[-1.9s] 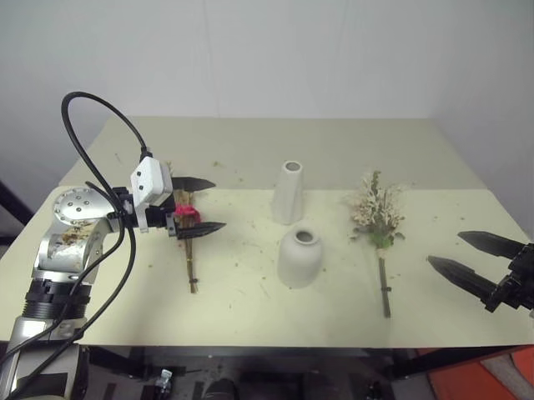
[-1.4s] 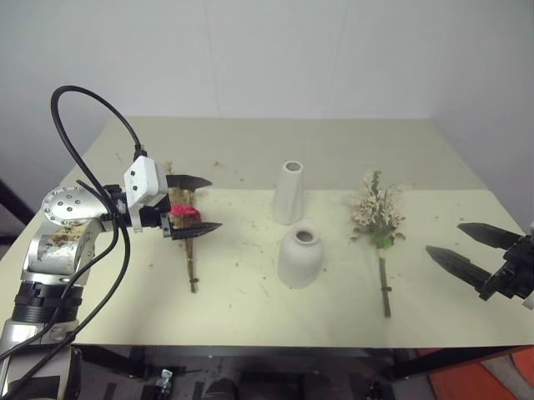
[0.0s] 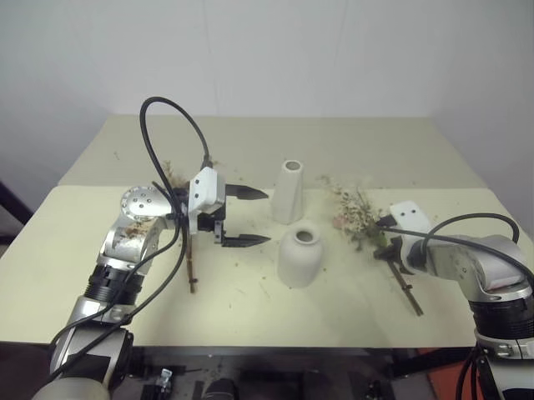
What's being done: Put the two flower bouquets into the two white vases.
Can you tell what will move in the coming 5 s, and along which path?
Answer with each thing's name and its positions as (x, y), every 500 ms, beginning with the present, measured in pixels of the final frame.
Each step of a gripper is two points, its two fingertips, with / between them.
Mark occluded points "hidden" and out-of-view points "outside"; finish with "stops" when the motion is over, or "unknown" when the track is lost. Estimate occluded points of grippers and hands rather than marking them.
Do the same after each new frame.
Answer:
white and pale pink bouquet: (367, 231) (406, 112) (367, 38) (333, 38) (303, 42) (297, 54) (290, 67) (284, 86) (278, 105) (278, 112) (286, 112)
red flower and dried grass bouquet: (184, 216) (182, 217) (175, 219) (173, 220) (172, 221) (172, 221) (172, 221) (172, 221) (172, 221) (174, 220) (179, 218)
left gripper: (269, 197)/(271, 238) (266, 195)/(270, 237) (231, 184)/(242, 220) (225, 186)/(237, 222) (220, 188)/(234, 224) (219, 193)/(233, 228) (213, 190)/(228, 226) (213, 188)/(228, 223) (213, 187)/(228, 221) (202, 193)/(221, 224) (176, 212)/(200, 233)
right gripper: (383, 249)/(374, 254) (401, 156)/(392, 158) (350, 77)/(343, 77) (318, 79)/(312, 79) (290, 87)/(285, 87) (284, 104)/(278, 105) (279, 118)/(274, 119) (289, 122)/(277, 127) (298, 125)/(281, 135) (311, 139)/(292, 156) (313, 160)/(300, 186)

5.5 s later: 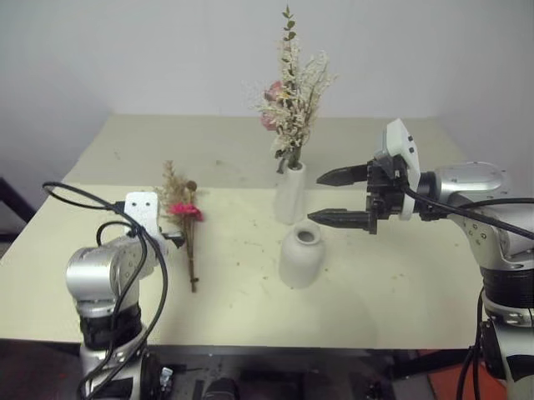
red flower and dried grass bouquet: (184, 216) (184, 216) (188, 214) (163, 119) (203, 16) (272, 51) (301, 79) (325, 106) (329, 130) (333, 154) (309, 172)
left gripper: (150, 231)/(180, 242) (169, 231)/(198, 240) (183, 235)/(195, 240) (173, 159)/(184, 162) (231, 45)/(236, 44) (291, 103)/(295, 105) (313, 136)/(317, 138) (330, 165)/(334, 168) (326, 188)/(329, 193) (322, 212)/(325, 218) (306, 203)/(308, 240)
right gripper: (316, 182)/(307, 216) (329, 185)/(316, 219) (336, 188)/(323, 222) (344, 179)/(328, 213) (370, 166)/(345, 202) (384, 197)/(355, 232) (387, 201)/(356, 233) (390, 203)/(357, 234) stops

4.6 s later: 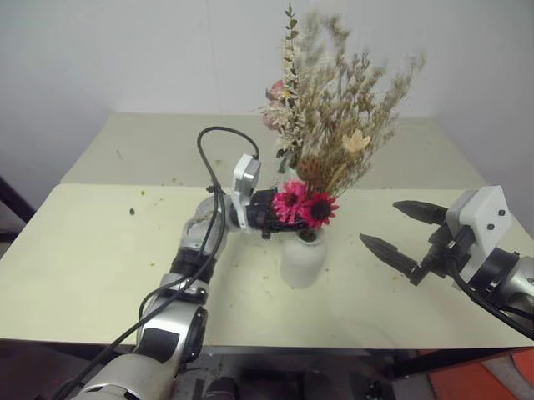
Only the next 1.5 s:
red flower and dried grass bouquet: (334, 158) (290, 170) (267, 167) (317, 175)
left gripper: (321, 217)/(324, 223) (295, 203)/(297, 242) (260, 205)/(260, 247) (256, 208)/(254, 248)

